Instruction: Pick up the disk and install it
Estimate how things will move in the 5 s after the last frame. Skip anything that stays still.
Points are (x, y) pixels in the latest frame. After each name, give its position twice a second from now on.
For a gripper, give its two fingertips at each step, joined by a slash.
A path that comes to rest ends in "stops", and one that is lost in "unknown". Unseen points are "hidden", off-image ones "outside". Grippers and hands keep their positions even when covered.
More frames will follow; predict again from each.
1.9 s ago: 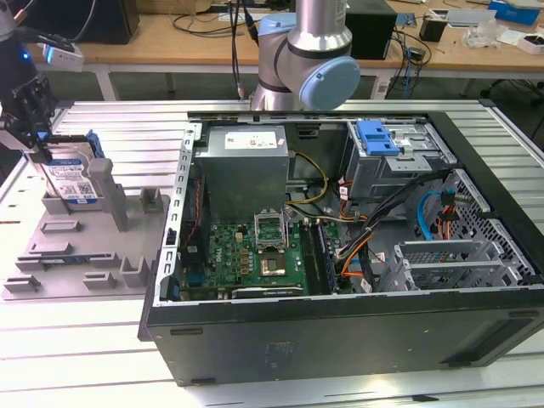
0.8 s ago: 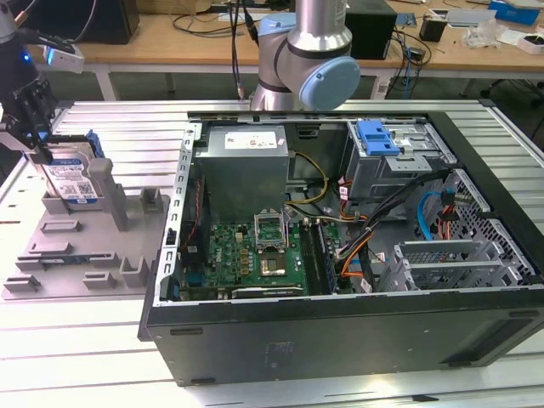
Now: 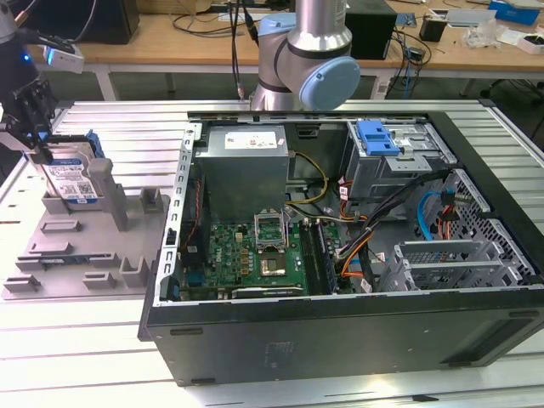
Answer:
hard disk in blue caddy: (69, 173) (68, 172) (68, 171) (66, 168) (65, 165) (64, 161) (62, 157) (60, 152) (58, 147) (56, 143) (53, 137)
gripper: (47, 153)/(41, 163) (47, 152)/(40, 163) (46, 150)/(39, 161) (45, 147)/(38, 158) (43, 144)/(36, 155) (41, 140)/(33, 151) (38, 136)/(31, 146) (35, 130)/(28, 141) (33, 125)/(25, 135) (29, 118)/(21, 129) (27, 113)/(19, 123)

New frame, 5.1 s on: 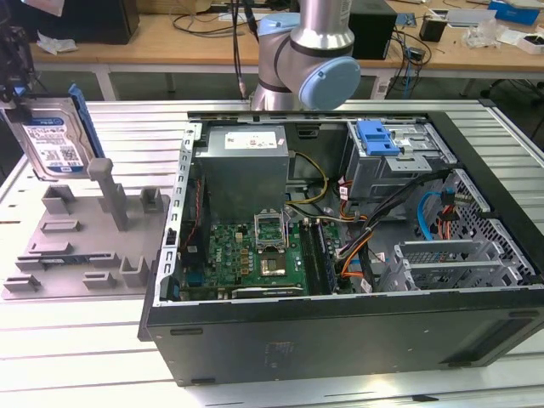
hard disk in blue caddy: (53, 136) (50, 131) (47, 123) (45, 114) (43, 109) (40, 102) (38, 95) (36, 87) (34, 79) stops
gripper: (27, 112)/(18, 123) (23, 105)/(15, 116) (21, 100)/(12, 110) (17, 89)/(8, 99) (14, 83)/(5, 93) (12, 76)/(2, 85) (9, 67)/outside (5, 57)/outside (1, 47)/outside outside outside

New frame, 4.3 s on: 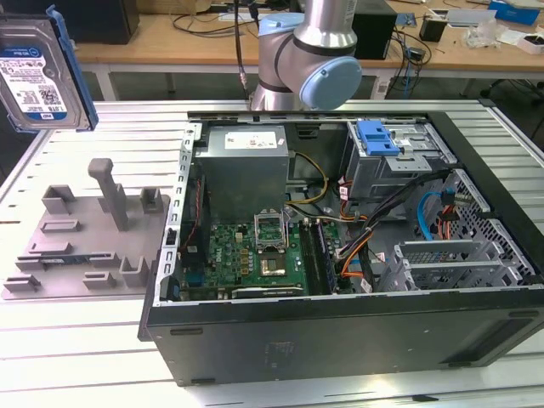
hard disk in blue caddy: (33, 74) (33, 74) (33, 75) (33, 75) (35, 77) (40, 79) (48, 83) (61, 88) (73, 93) (86, 97) (99, 102)
gripper: outside outside outside outside outside (3, 46)/outside (10, 50)/outside (22, 55)/(10, 66) (36, 57)/(25, 69) (47, 60)/(36, 72) (61, 63)/(51, 76)

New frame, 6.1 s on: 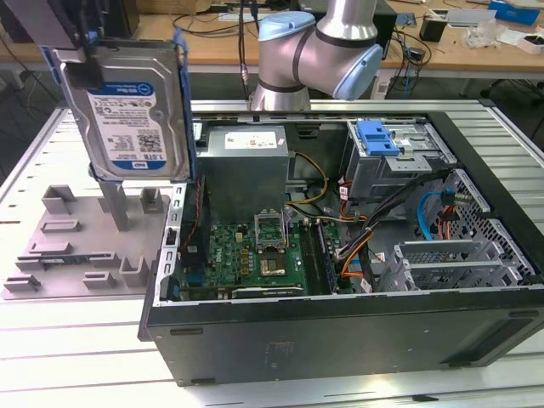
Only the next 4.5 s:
hard disk in blue caddy: (128, 112) (151, 120) (173, 127) (198, 134) (232, 141) (268, 148) (303, 155) (324, 157) (344, 159) (364, 161)
gripper: (99, 75)/(90, 89) (120, 81)/(113, 96) (140, 87)/(134, 103) (163, 93)/(158, 109) (190, 98)/(187, 115) (219, 103)/(218, 120) (274, 110)/(276, 129) (315, 115)/(321, 134) (331, 116)/(338, 135) (331, 116)/(338, 135)

